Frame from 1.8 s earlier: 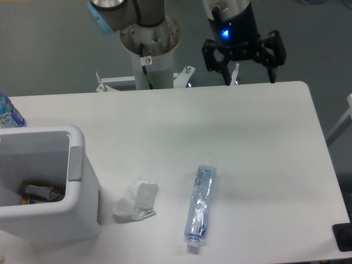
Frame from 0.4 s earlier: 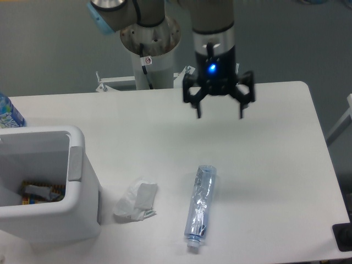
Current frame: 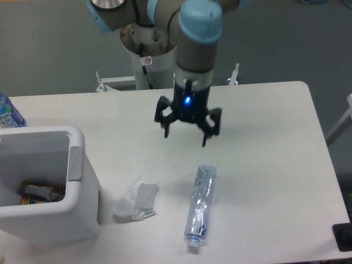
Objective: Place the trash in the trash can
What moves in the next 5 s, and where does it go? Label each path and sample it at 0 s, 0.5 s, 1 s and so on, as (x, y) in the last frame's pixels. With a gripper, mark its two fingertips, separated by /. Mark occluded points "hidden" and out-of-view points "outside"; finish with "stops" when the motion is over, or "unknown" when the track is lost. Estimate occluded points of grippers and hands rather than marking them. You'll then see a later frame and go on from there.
crumpled white wrapper: (136, 201) (136, 201) (136, 201) (136, 202) (135, 208) (135, 224) (135, 244) (90, 229) (35, 198) (27, 189) (41, 190)
gripper: (200, 143)/(166, 135) (177, 178)/(150, 162) (161, 195)/(137, 177) (150, 195)/(134, 182) (148, 191)/(148, 191) (155, 211)/(155, 211) (180, 236)/(180, 236) (115, 200)/(115, 200) (47, 167)/(47, 167) (28, 166)/(18, 160) (67, 161)/(24, 142)

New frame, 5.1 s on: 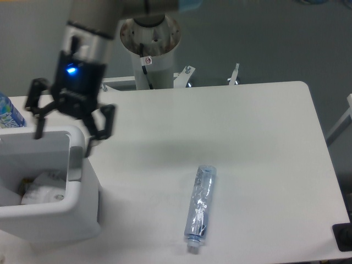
gripper: (79, 154)/(35, 137) (195, 143)/(146, 140) (287, 173)/(241, 178) (288, 194)/(246, 199) (283, 209)/(247, 217) (258, 233)/(221, 234) (229, 245)/(195, 243) (210, 247)/(177, 243) (202, 246)/(175, 242) (199, 246)/(184, 244) (197, 245)/(187, 244)

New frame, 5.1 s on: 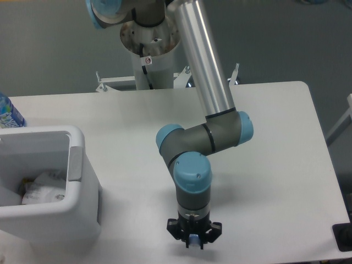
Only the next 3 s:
clear plastic bottle: (194, 205) (217, 220) (206, 219) (118, 194) (30, 168) (32, 170) (59, 184)
gripper: (198, 246)/(189, 245) outside (251, 256)/(238, 262) (136, 217)/(117, 220) (3, 198)/outside (16, 191)/outside (67, 183)/(4, 181)

